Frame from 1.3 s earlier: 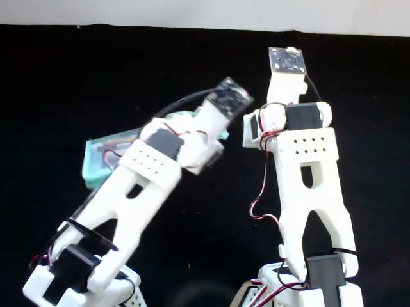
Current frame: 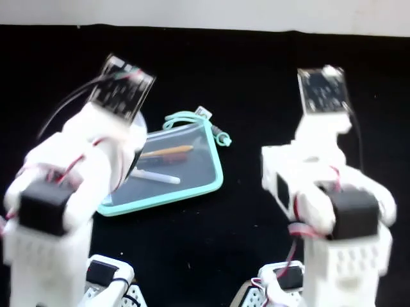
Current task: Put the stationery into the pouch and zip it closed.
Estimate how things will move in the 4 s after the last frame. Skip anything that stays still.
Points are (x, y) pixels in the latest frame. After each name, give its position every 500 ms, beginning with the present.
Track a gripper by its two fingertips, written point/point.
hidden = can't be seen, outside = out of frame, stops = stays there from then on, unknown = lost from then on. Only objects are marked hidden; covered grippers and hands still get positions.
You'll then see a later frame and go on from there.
left gripper: (125, 149)/(131, 152) (94, 166)/(99, 168) (90, 180)/(96, 182) (86, 180)/(92, 181) (95, 196)/(101, 198) (90, 209)/(95, 210) (85, 223)/(90, 223) stops
right gripper: (277, 162)/(282, 162) (283, 187)/(288, 187) (274, 176)/(279, 176) (252, 180)/(257, 179) (249, 192)/(254, 191) (250, 206)/(255, 206) (252, 221)/(257, 220) stops

